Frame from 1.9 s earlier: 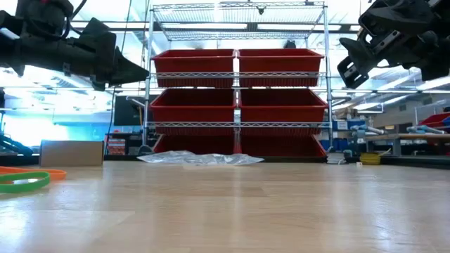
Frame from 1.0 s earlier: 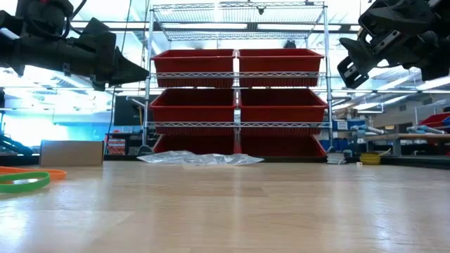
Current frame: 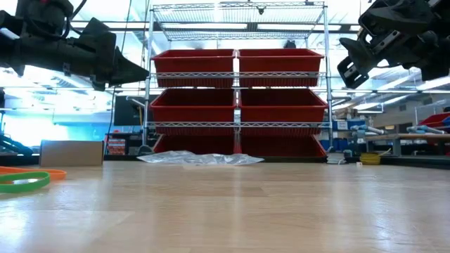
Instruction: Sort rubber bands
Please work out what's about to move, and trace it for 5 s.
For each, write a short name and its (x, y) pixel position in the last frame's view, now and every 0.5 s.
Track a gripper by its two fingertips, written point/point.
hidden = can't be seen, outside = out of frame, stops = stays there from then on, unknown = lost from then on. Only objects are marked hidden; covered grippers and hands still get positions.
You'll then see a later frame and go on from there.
robot's left gripper: (146, 77)/(149, 73) (146, 77)/(149, 73) (146, 77)/(149, 73) (146, 77)/(149, 73) (146, 77)/(149, 73) (146, 77)/(149, 73) (146, 77)/(149, 73) (146, 74)/(149, 70) (147, 66)/(150, 60) (145, 57)/(149, 52) (146, 89)/(146, 85)
robot's right gripper: (366, 15)/(342, 40) (366, 15)/(342, 40) (366, 15)/(342, 40) (366, 15)/(342, 40) (366, 15)/(342, 40) (366, 15)/(342, 40) (366, 15)/(342, 40) (333, 17)/(319, 36) (317, 23)/(311, 39) (313, 31)/(311, 46) (300, 37)/(295, 53)

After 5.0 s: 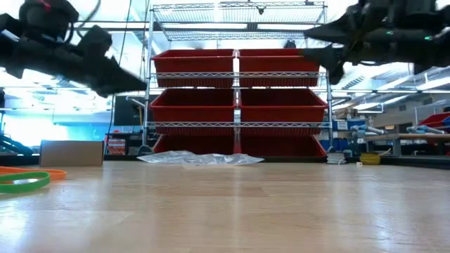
multicolored rubber band bundle: (18, 180) (18, 180) (18, 180) (18, 180) (20, 181) (20, 181) (20, 180) (24, 180) (26, 178) (28, 176) (7, 172)
large orange rubber bands: (28, 173) (28, 173) (28, 173) (28, 173) (28, 173) (28, 173) (30, 173) (35, 172) (37, 173) (39, 173) hidden
robot's left gripper: (146, 89)/(146, 85) (135, 101)/(132, 96) (89, 112)/(77, 99) (11, 107)/outside outside outside outside outside outside outside outside
robot's right gripper: (300, 37)/(295, 53) (251, 60)/(242, 83) (232, 74)/(220, 96) (192, 74)/(181, 104) (160, 54)/(155, 90) (157, 62)/(155, 94) (157, 64)/(156, 94) (167, 86)/(165, 109) (178, 130)/(173, 144) (56, 166)/(75, 181) outside

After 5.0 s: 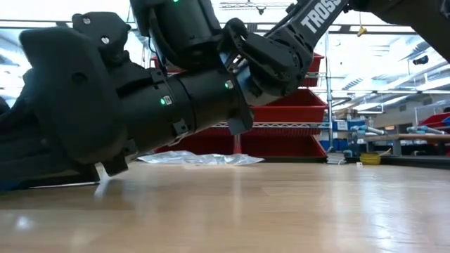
multicolored rubber band bundle: (7, 172) (11, 157) (41, 139) (137, 114) (205, 121) (223, 132) (225, 147) (224, 160) stops
small orange rubber band: hidden hidden hidden (113, 163) (130, 167) stops
robot's left gripper: outside outside (54, 157)/(51, 157) (161, 99)/(161, 99) (218, 111)/(219, 111) (227, 128)/(227, 128) (206, 149)/(205, 151) (161, 108)/(151, 102) outside outside outside
robot's right gripper: outside outside (41, 159)/(42, 159) (152, 103)/(152, 103) (217, 117)/(217, 117) (233, 135)/(233, 135) (245, 145)/(251, 145) (230, 107)/(236, 114) (167, 68)/(166, 95) (145, 57)/(147, 86) (140, 52)/(144, 80)

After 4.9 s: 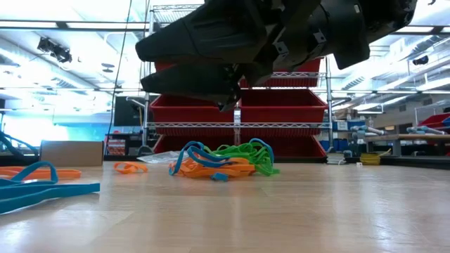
multicolored rubber band bundle: (224, 160) (224, 160) (224, 160) (224, 160) (224, 160) (220, 161) (214, 162) (211, 163) stops
blue rubber band bundle: (25, 179) (25, 179) (25, 179) (25, 179) (25, 179) (21, 178) (16, 176) (14, 171) (56, 161) (132, 144) (199, 131)
robot's left gripper: outside outside (36, 187)/(27, 190) (28, 146)/outside outside outside outside (10, 187)/outside (59, 177)/(55, 180) (183, 103)/(183, 105) (220, 110)/(221, 111)
robot's right gripper: (140, 53)/(144, 81) (146, 55)/(146, 85) (156, 79)/(154, 105) (152, 90)/(156, 111) (151, 92)/(156, 112) (143, 81)/(151, 103) (36, 189)/(62, 193) outside (29, 177)/(30, 176) (168, 110)/(168, 110) (219, 113)/(220, 113)

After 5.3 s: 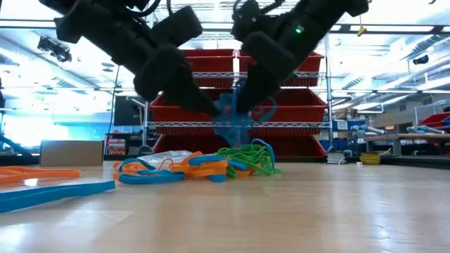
blue rubber band bundle: (239, 123) (240, 143) (240, 158) (240, 158) (240, 158) (240, 158) (240, 158) (240, 158) (241, 158) (242, 158) (247, 160)
large orange rubber bands: (37, 174) (37, 174) (36, 174) (31, 172) (27, 176) (121, 146) (172, 132) (177, 160) stops
robot's left gripper: (215, 108)/(218, 112) (167, 120)/(159, 123) (77, 152)/(50, 153) (26, 176)/outside (1, 195)/outside (124, 141)/(124, 141) (180, 122)/(175, 121) (183, 137)/(184, 138) (192, 170)/(194, 170) (208, 172)/(207, 172) (180, 145)/(176, 144)
robot's right gripper: (236, 115)/(239, 114) (239, 123)/(245, 124) (243, 98)/(248, 101) (246, 95)/(250, 99) (246, 93)/(250, 98) (243, 90)/(247, 95) (252, 93)/(255, 97) (257, 89)/(260, 94) (265, 78)/(266, 83) (270, 71)/(272, 76) (268, 67)/(270, 73)

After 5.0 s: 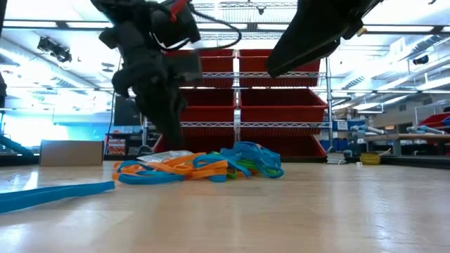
small orange rubber band: (130, 167) (129, 167) (171, 142) (164, 164) stops
long blue rubber band: (55, 195) (55, 195) (55, 195) (55, 195) (55, 195) (84, 191) (139, 176) (159, 161) (171, 160) (182, 159) (184, 159)
robot's left gripper: (180, 145)/(176, 144) (121, 169)/(112, 171) (174, 151)/(173, 151) (151, 126)/(143, 124) (52, 113)/outside (36, 217)/outside (106, 210)/(105, 211) (162, 123)/(162, 123) (184, 139)/(181, 141) (192, 115)/(182, 117) (167, 65)/(167, 65)
robot's right gripper: (268, 67)/(270, 73) (270, 65)/(271, 71) (265, 63)/(267, 69) (260, 63)/(262, 68) (259, 61)/(260, 66) (247, 47)/(249, 55) (242, 46)/(244, 54) (243, 44)/(246, 53) (253, 54)/(254, 62) (266, 79)/(271, 82) (265, 113)/(271, 110)

